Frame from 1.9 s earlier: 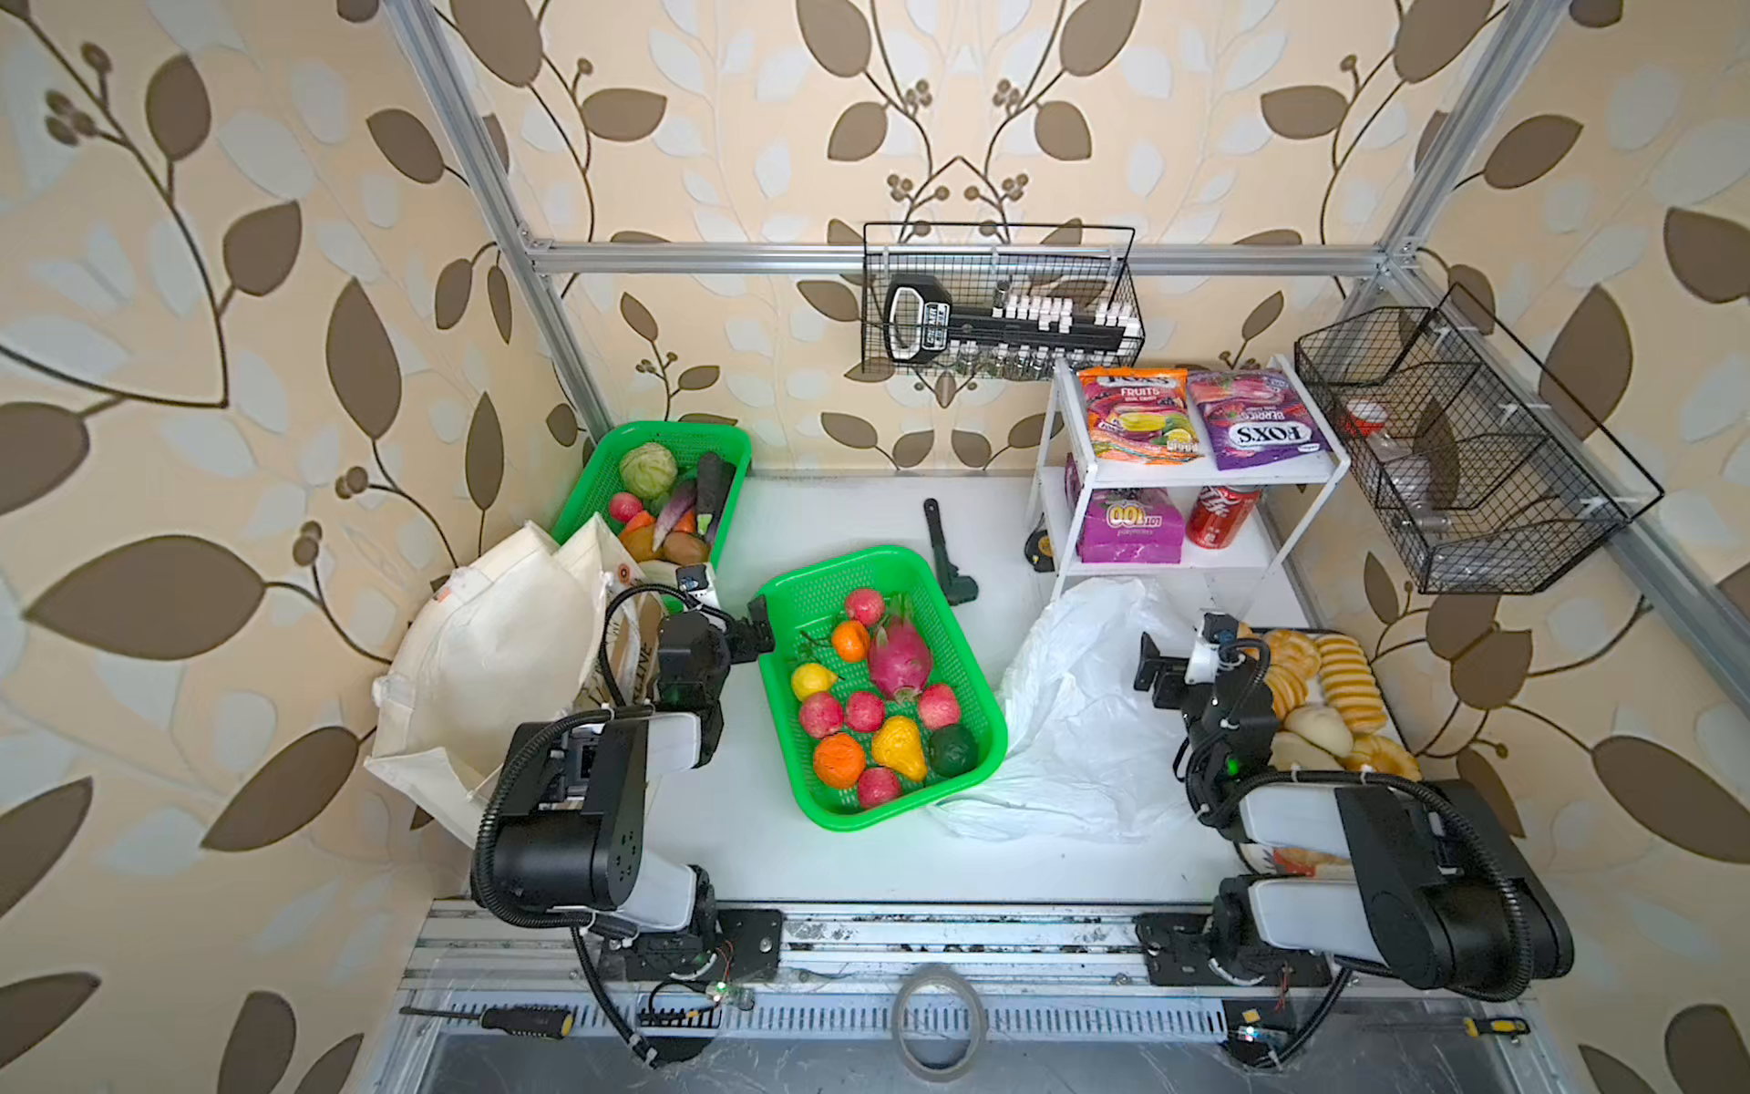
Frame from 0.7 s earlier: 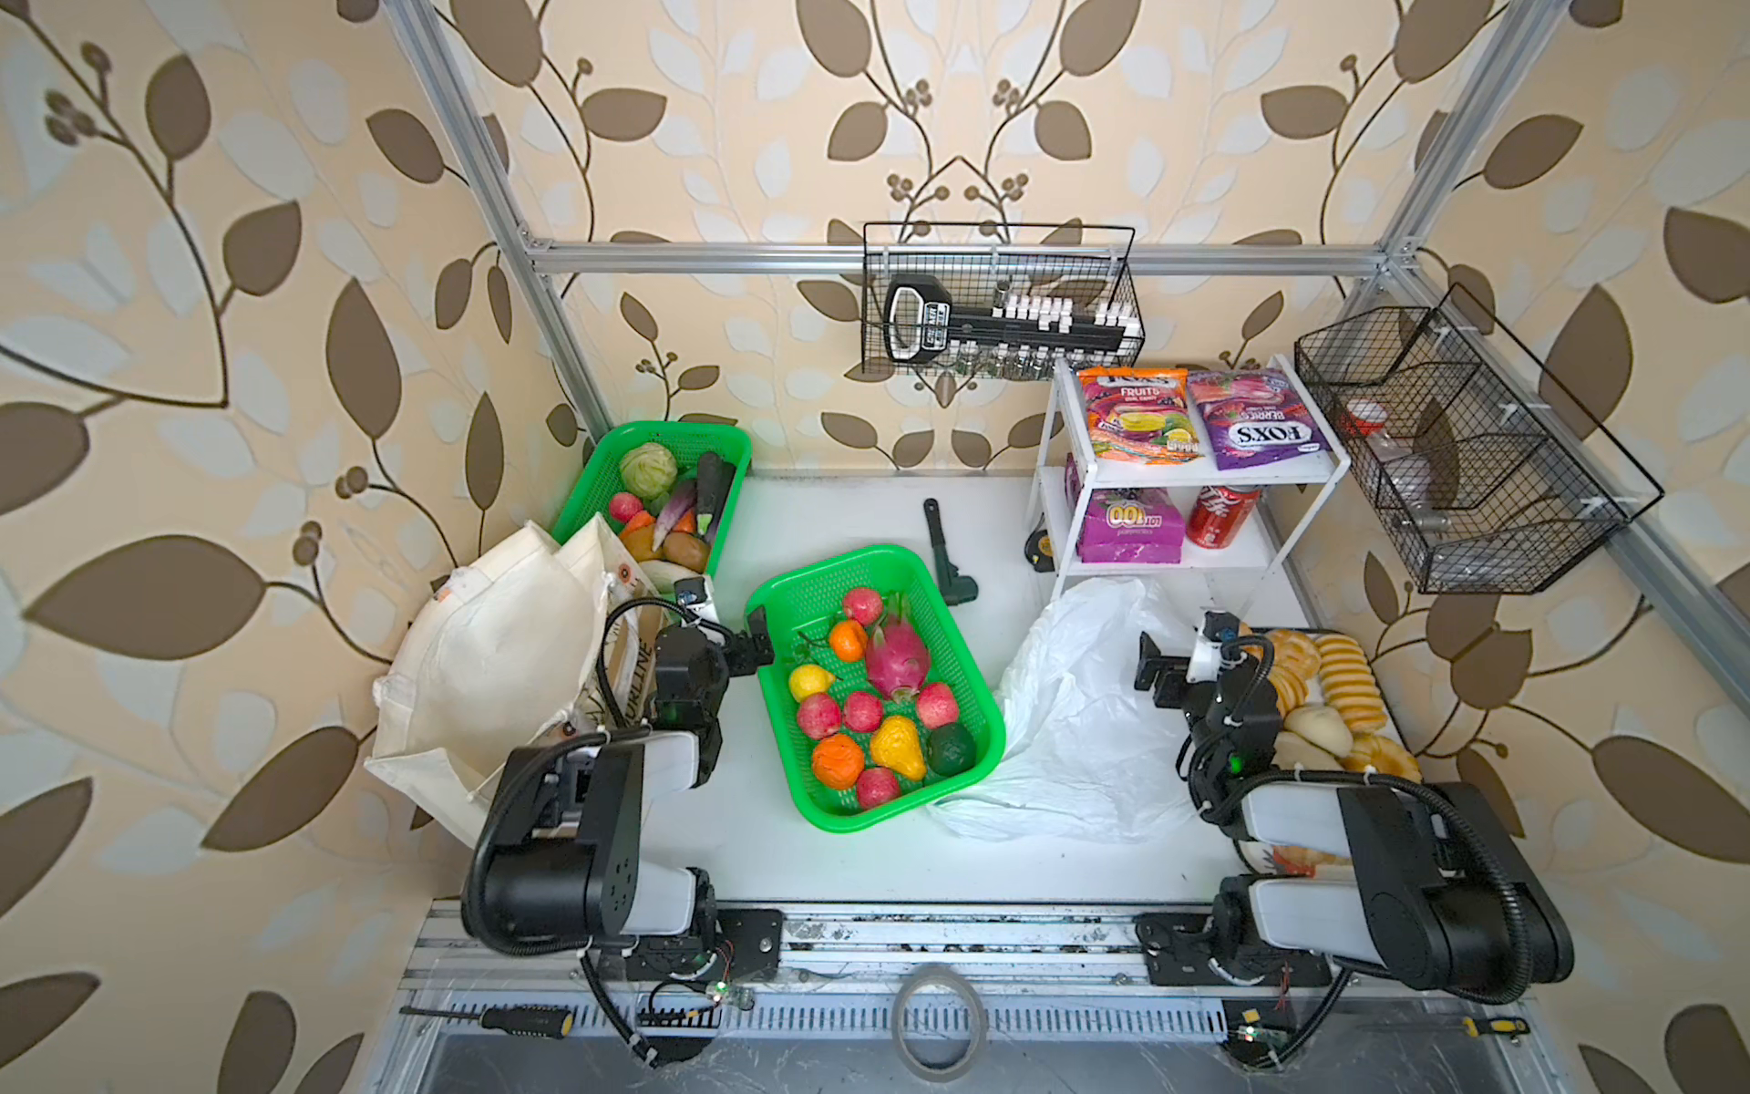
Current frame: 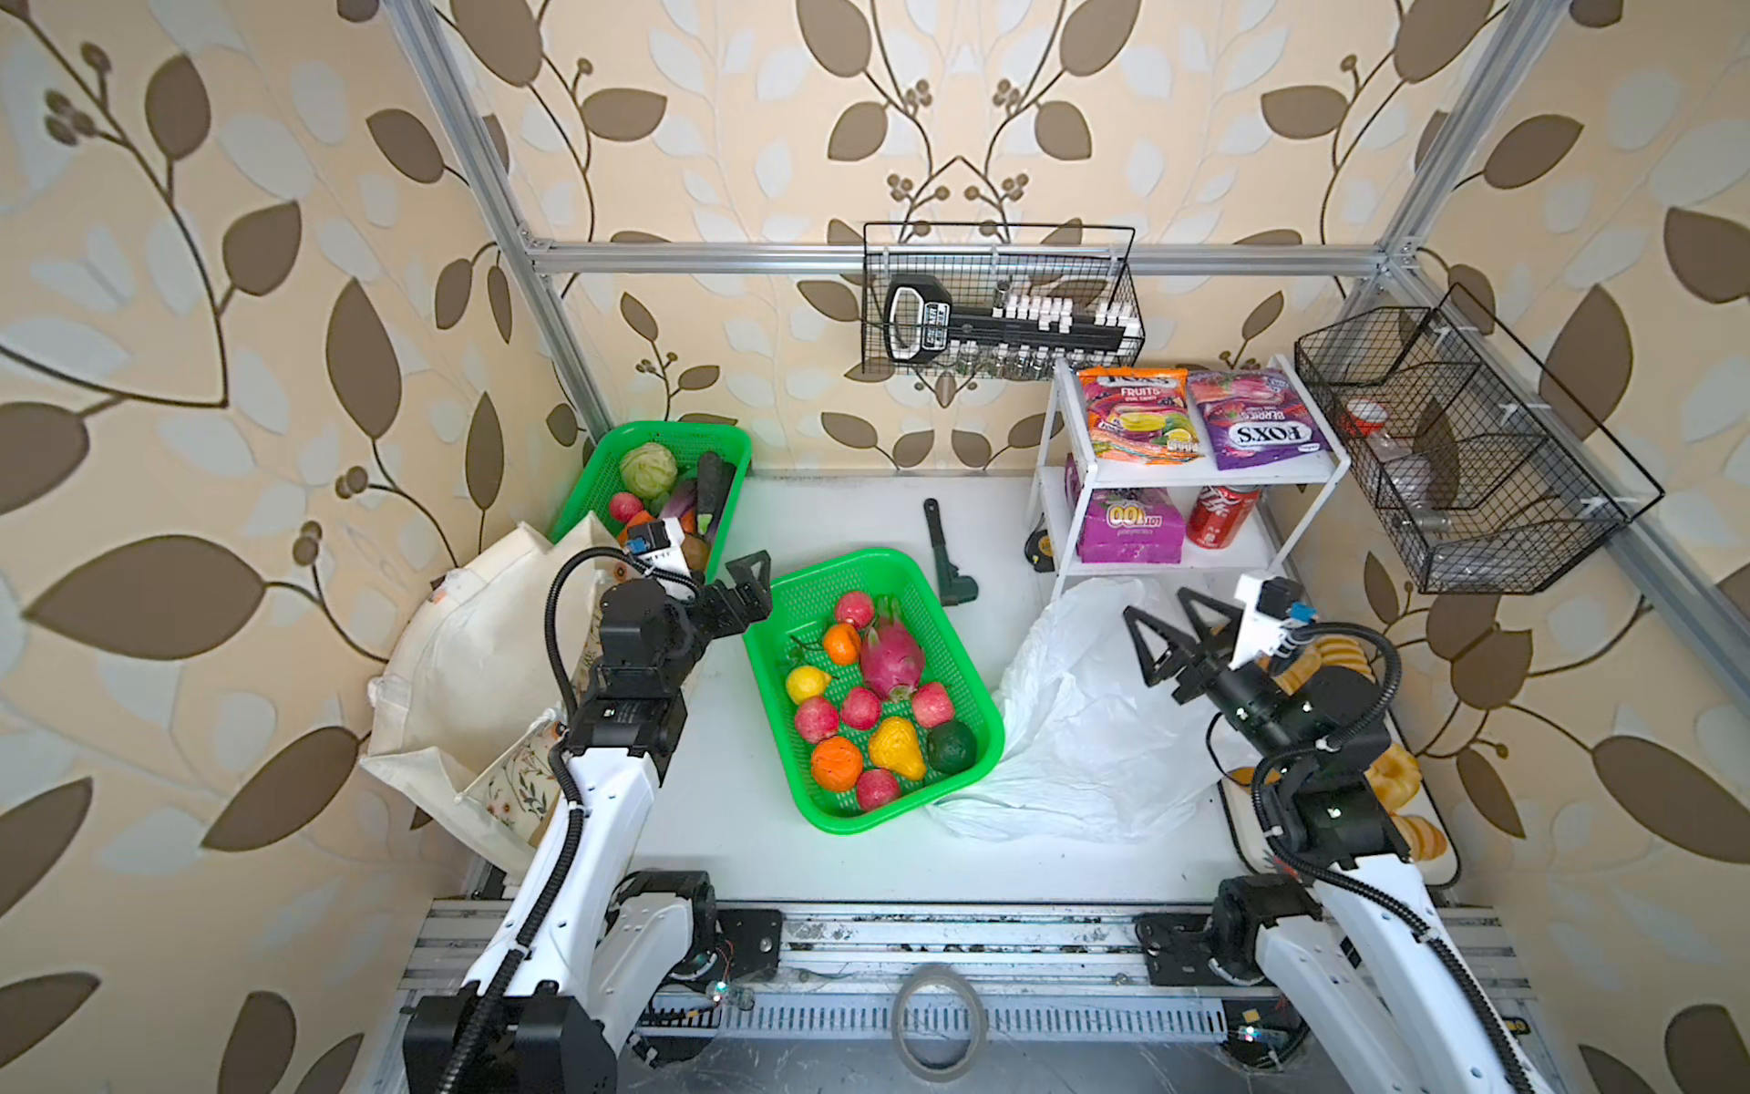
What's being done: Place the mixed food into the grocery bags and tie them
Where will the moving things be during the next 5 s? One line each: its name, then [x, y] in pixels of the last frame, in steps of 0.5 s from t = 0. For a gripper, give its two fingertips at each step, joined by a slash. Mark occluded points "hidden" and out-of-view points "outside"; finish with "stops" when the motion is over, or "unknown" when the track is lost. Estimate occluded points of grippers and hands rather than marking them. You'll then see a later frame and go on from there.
green basket of fruit: [872, 686] [872, 686] [862, 664] [847, 628] [832, 589] [828, 583] [829, 577] [835, 538] [837, 522] stops
cream canvas tote bag: [511, 692] [530, 703] stops
robot's left gripper: [703, 570]/[764, 556] [717, 561]/[776, 546] [676, 589]/[746, 572] [664, 599]/[738, 584] [647, 597]/[726, 582] [641, 599]/[723, 586] [638, 598]/[721, 587] [633, 600]/[717, 589] [593, 606]/[684, 587] [553, 647]/[642, 627] [649, 644]/[649, 644]
robot's right gripper: [1127, 610]/[1176, 594] [956, 887]/[971, 823] [900, 881]/[931, 817] [818, 797]/[869, 747] [754, 696]/[807, 660] [779, 659]/[829, 628] [792, 753]/[834, 712] [784, 661]/[828, 636] [806, 677]/[851, 645] [939, 661]/[990, 635] [1037, 653]/[1094, 643]

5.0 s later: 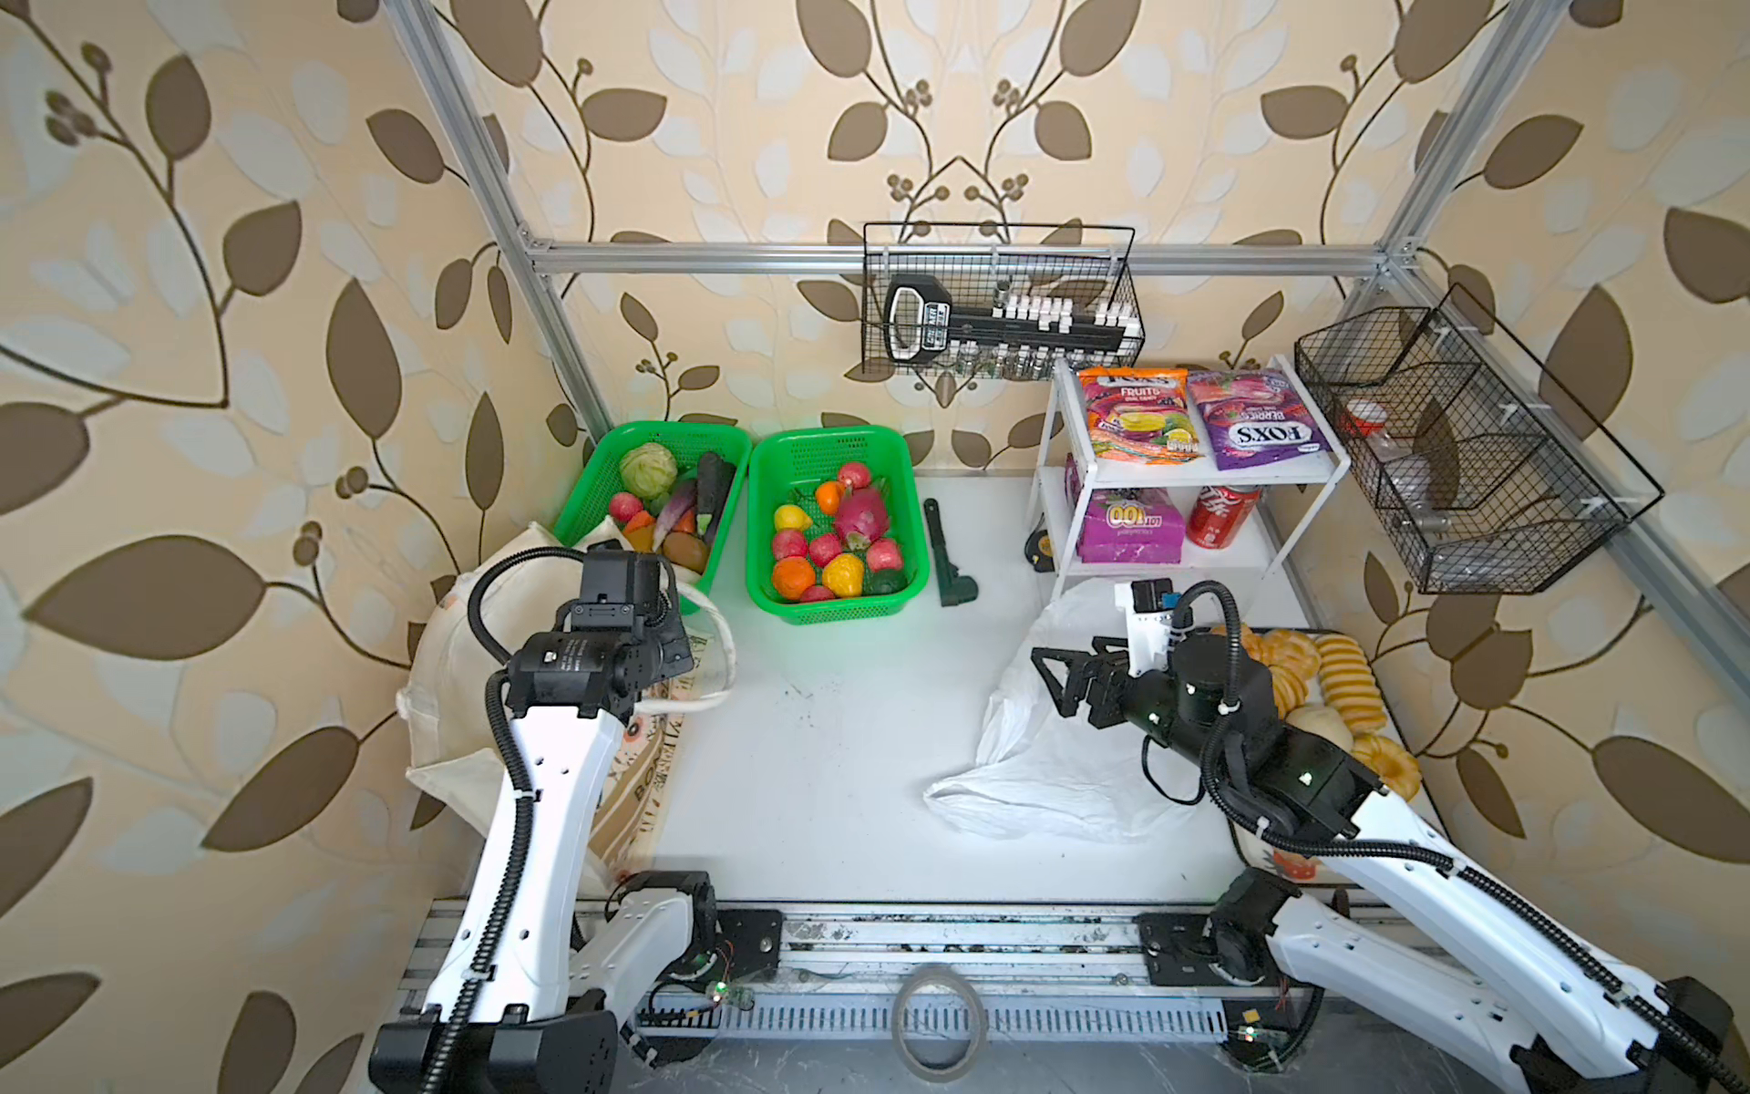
cream canvas tote bag: [544, 706] [698, 736] [815, 745] [878, 719] [878, 706] stops
robot's left gripper: [649, 644]/[649, 644] [817, 640]/[817, 640] [952, 628]/[957, 628] [961, 598]/[1024, 613] [775, 571]/[861, 590] [782, 583]/[866, 607] [765, 582]/[851, 604] [743, 585]/[831, 605] stops
robot's right gripper: [1037, 653]/[1094, 643] [1048, 653]/[1105, 651] [1057, 655]/[1113, 656] [1088, 653]/[1145, 662] [1211, 591]/[1272, 615] [1195, 565]/[1244, 569] [1207, 521]/[1260, 522] [1192, 519]/[1252, 518] [1193, 510]/[1242, 507] [1194, 526]/[1246, 522] [1196, 526]/[1248, 524]

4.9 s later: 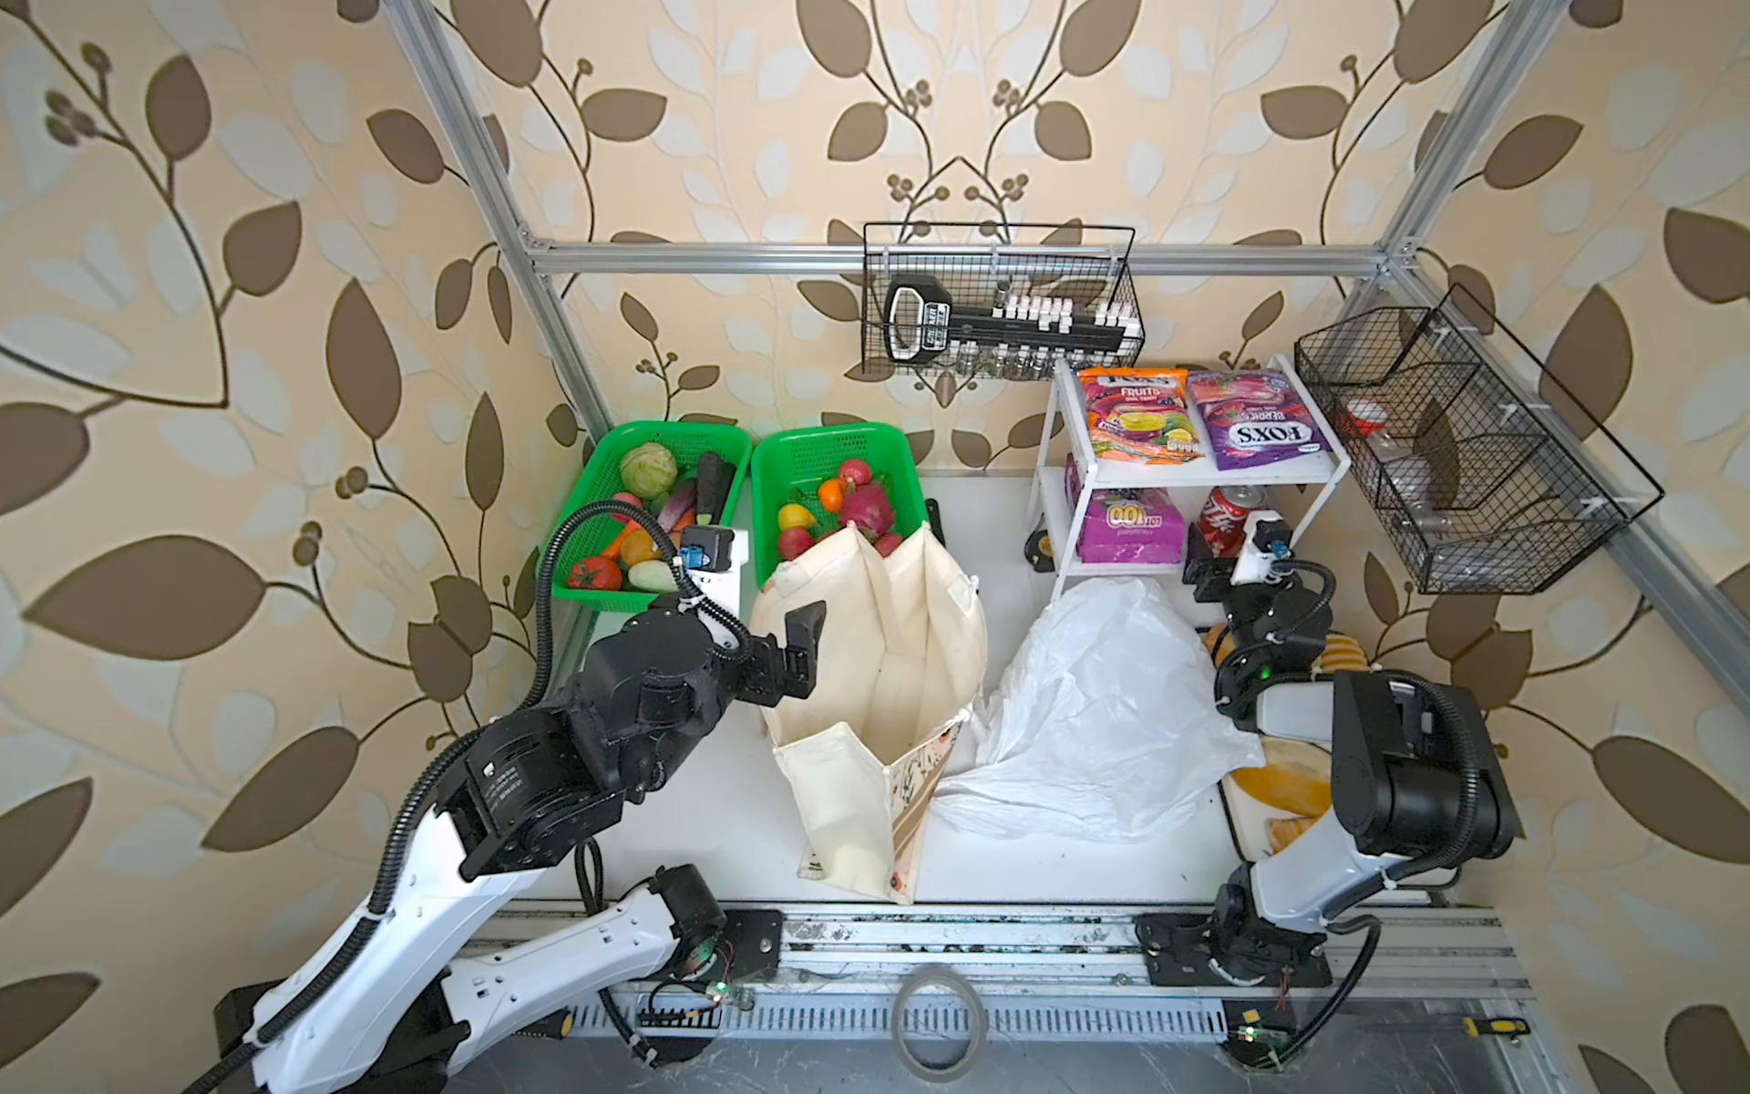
red cola can: [1228, 517] [1233, 522] [1196, 561] [1064, 629] [1030, 641] [1001, 651] [1000, 651] [977, 651] hidden hidden hidden
robot's left gripper: [737, 588]/[825, 608] [746, 587]/[834, 606] [789, 573]/[873, 599] [915, 581]/[984, 625] [960, 594]/[1016, 648] [970, 611]/[1020, 660] [980, 622]/[1011, 657] [960, 621]/[995, 656] [844, 577]/[891, 609] [859, 613]/[904, 639] [879, 629]/[923, 645]
robot's right gripper: [1196, 526]/[1251, 524] [1203, 530]/[1248, 530] [1213, 561]/[1257, 560] [1044, 659]/[1065, 620] [995, 698]/[1008, 647] [989, 689]/[1001, 633] [989, 691]/[1000, 635] [1004, 688]/[1028, 600] [982, 624]/[1019, 589] [946, 610]/[980, 603] [955, 608]/[966, 606]

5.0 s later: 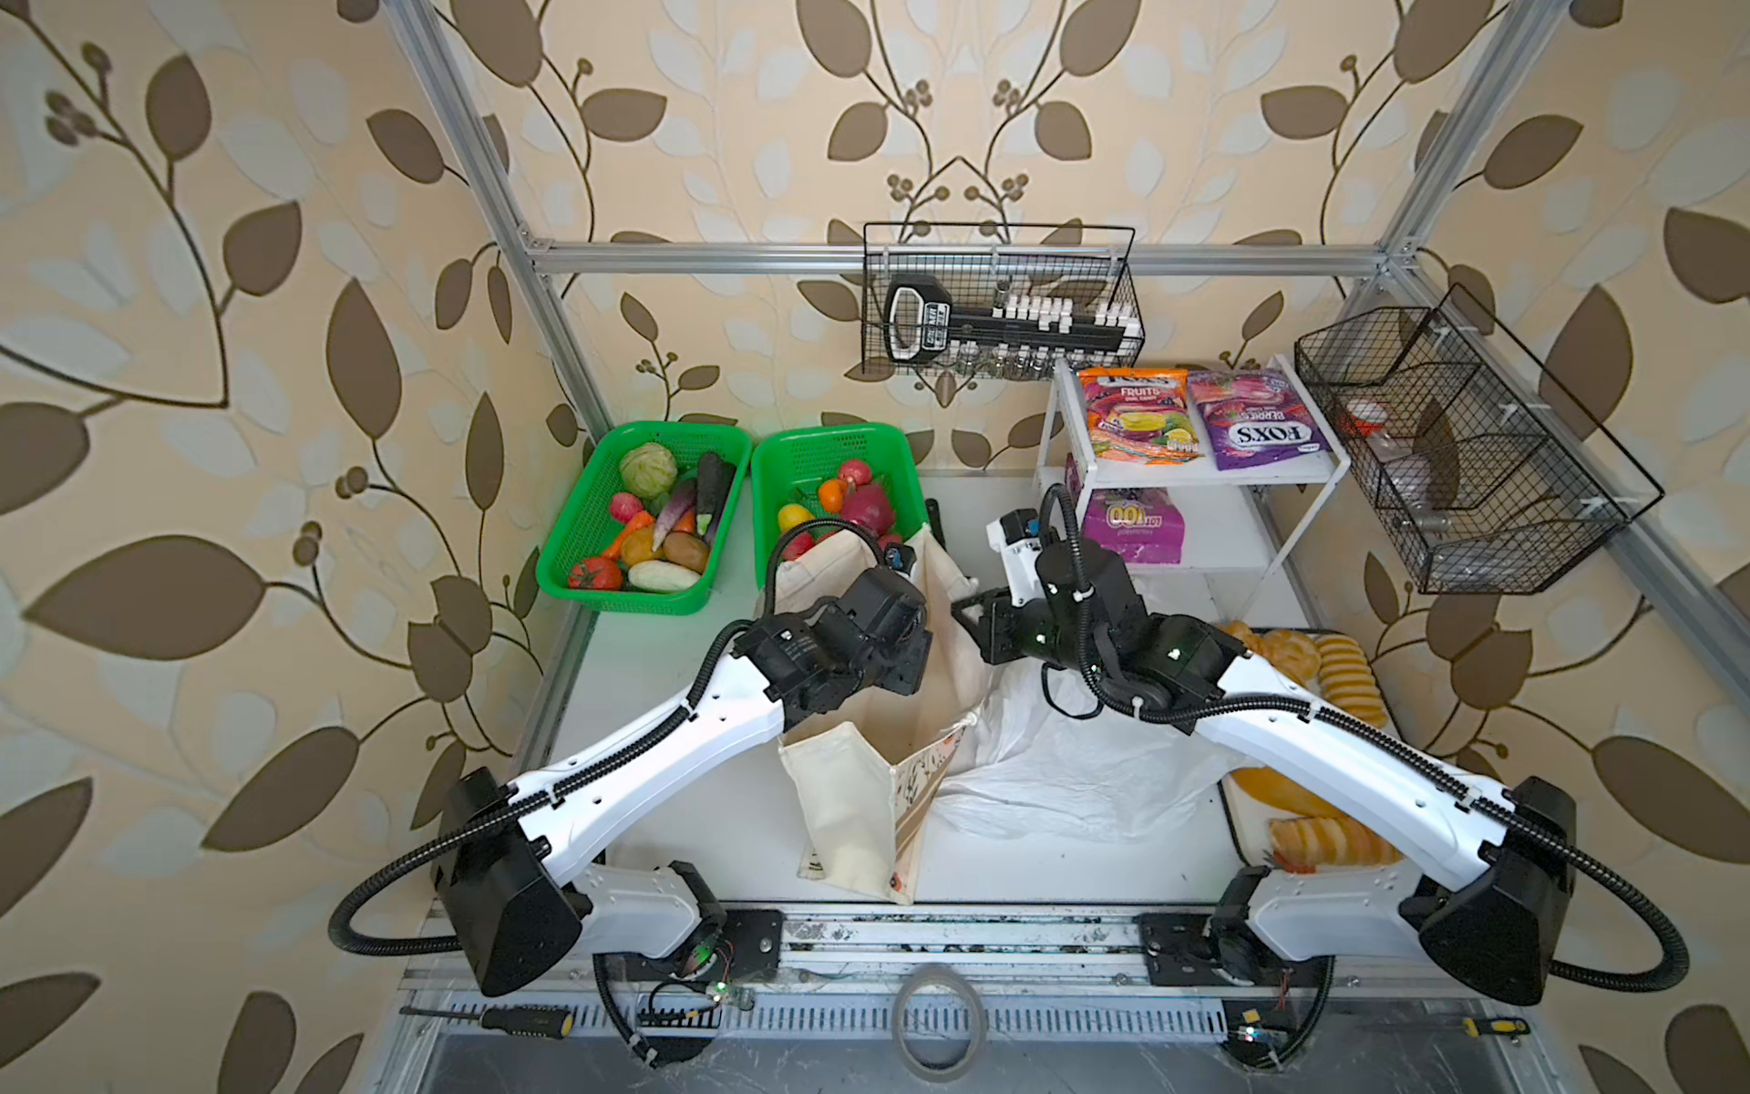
robot's left gripper: [881, 631]/[924, 646] [888, 645]/[930, 657] [885, 641]/[926, 649] [892, 646]/[932, 654] [894, 645]/[934, 654] [894, 637]/[954, 652] [896, 610]/[963, 627] [877, 578]/[949, 597] [836, 570]/[911, 592] [803, 582]/[881, 603] [789, 586]/[868, 607]
robot's right gripper: [955, 608]/[966, 606] [956, 607]/[967, 606] [954, 607]/[963, 605] [959, 605]/[968, 603] [959, 608]/[970, 606] [957, 613]/[979, 609] [956, 611]/[988, 604] [1019, 573]/[1055, 569] [1175, 560]/[1197, 588] [1171, 521]/[1188, 552] [1161, 519]/[1177, 544]

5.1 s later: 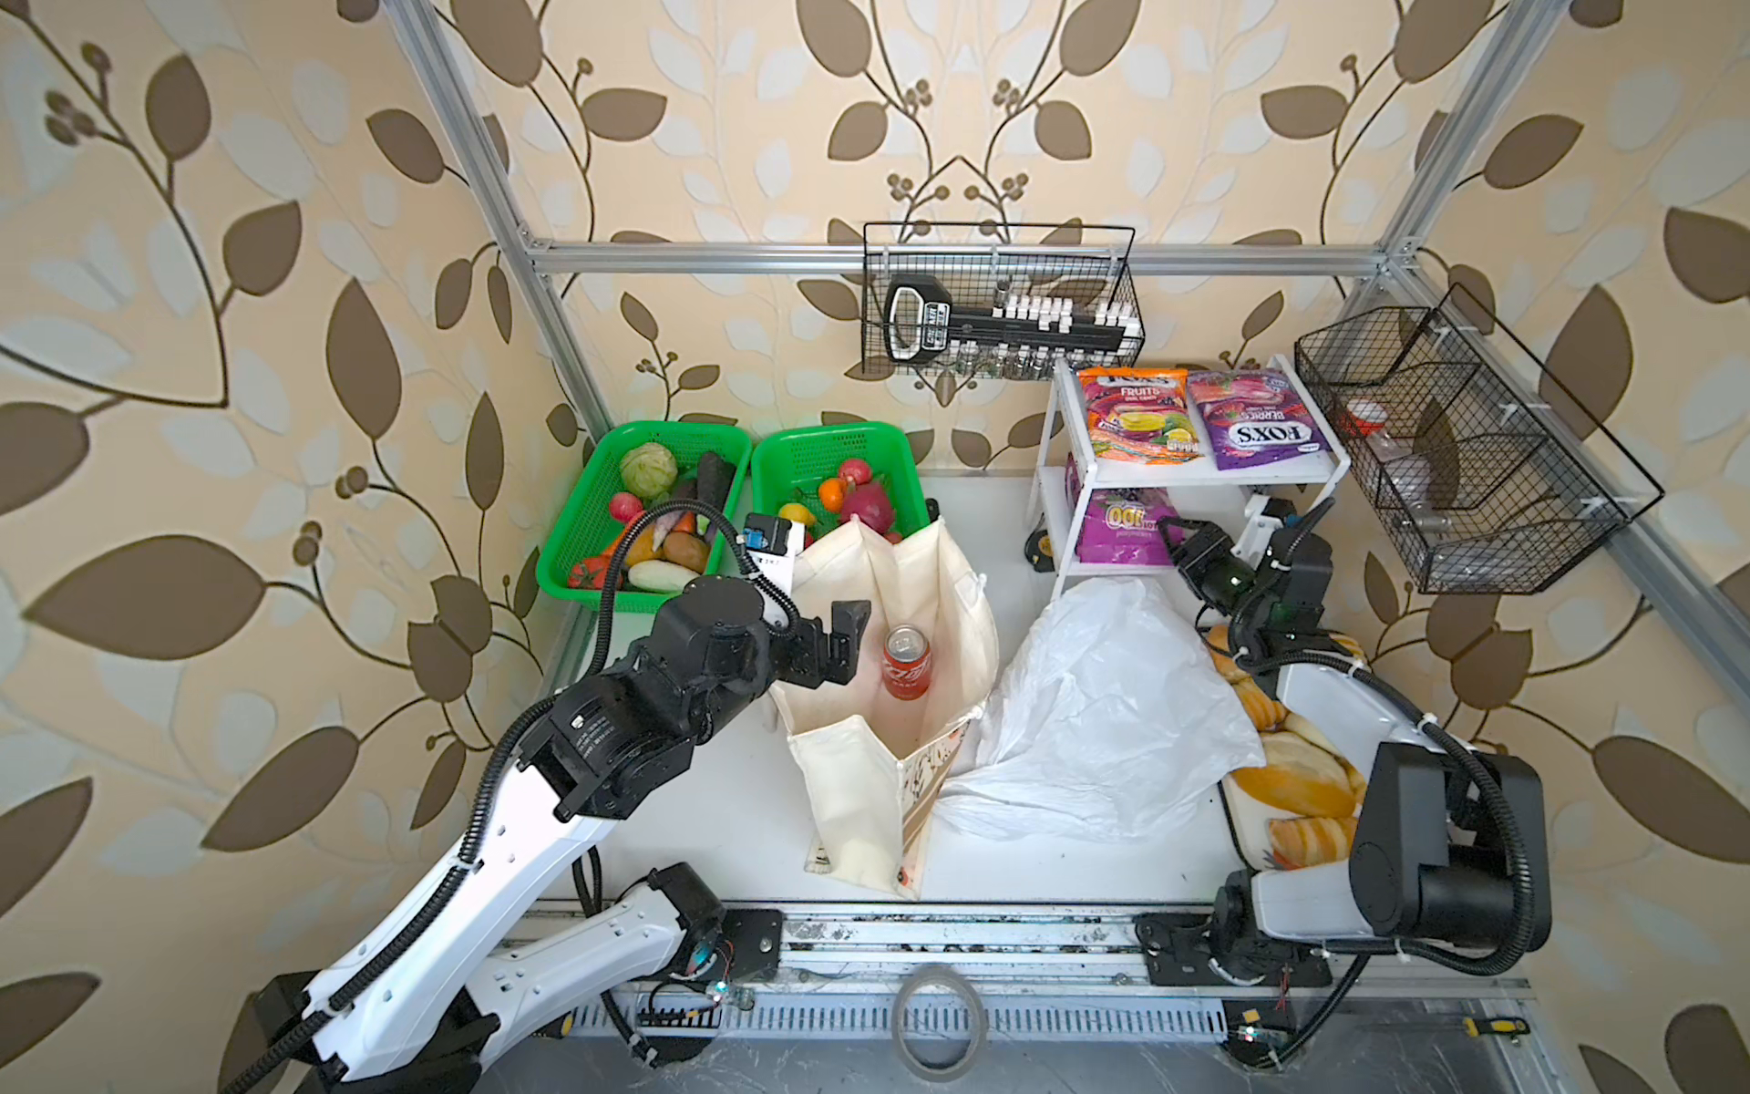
magenta grape candy pouch: [1124, 511] [1126, 520] [1124, 520] [1137, 525] [1157, 533] [1157, 533] [1163, 531] [1180, 546] [1188, 572] [1111, 592] [991, 624]
robot's left gripper: [788, 587]/[868, 607] [788, 592]/[867, 613] [788, 593]/[867, 614] [773, 595]/[853, 614] [772, 595]/[853, 614] [774, 595]/[854, 614] [774, 595]/[854, 614] [771, 598]/[852, 617] [723, 597]/[810, 607] [685, 606]/[766, 591] [760, 653]/[792, 646]
robot's right gripper: [1163, 521]/[1176, 541] [1199, 559]/[1199, 559] [1168, 530]/[1191, 550] [1165, 535]/[1166, 536] [1183, 555]/[1192, 563] [1167, 551]/[1188, 580] [1165, 559]/[1173, 572] [1179, 563]/[1182, 567] [1196, 590]/[1198, 593] [1126, 605]/[1126, 604] [933, 657]/[937, 652]

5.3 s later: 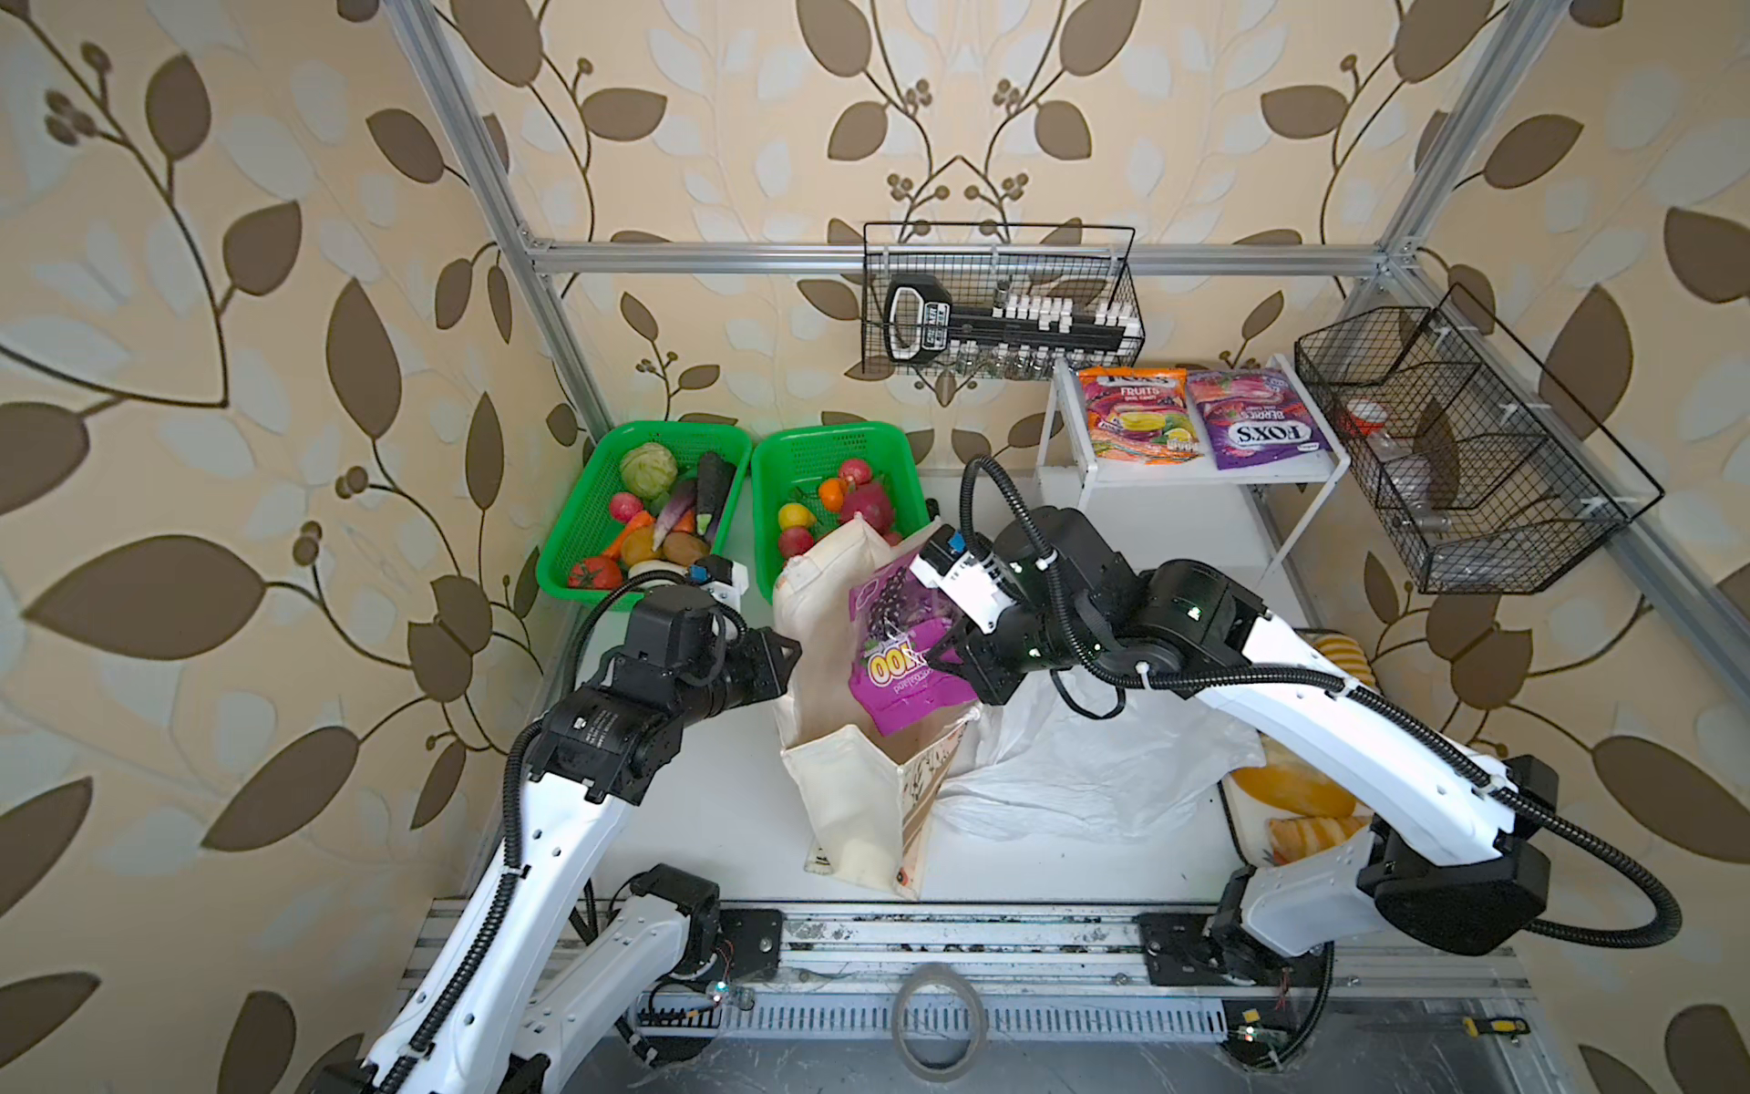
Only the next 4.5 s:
magenta grape candy pouch: [911, 645] [904, 693] [888, 714] [871, 722] [887, 725] stops
robot's left gripper: [792, 648]/[801, 646] [801, 644]/[809, 642] [801, 642]/[809, 640] [799, 640]/[807, 638] [789, 636]/[801, 633] [758, 627]/[805, 618] [732, 627]/[799, 618] [724, 632]/[793, 622] stops
robot's right gripper: [932, 656]/[937, 651] [916, 712]/[920, 706] [887, 754]/[890, 748] [865, 780]/[876, 755] [912, 670]/[931, 639] [1183, 466]/[1211, 478] [1188, 441]/[1211, 466] [1175, 427]/[1196, 452] [1174, 438]/[1176, 440] [1189, 460]/[1190, 461]

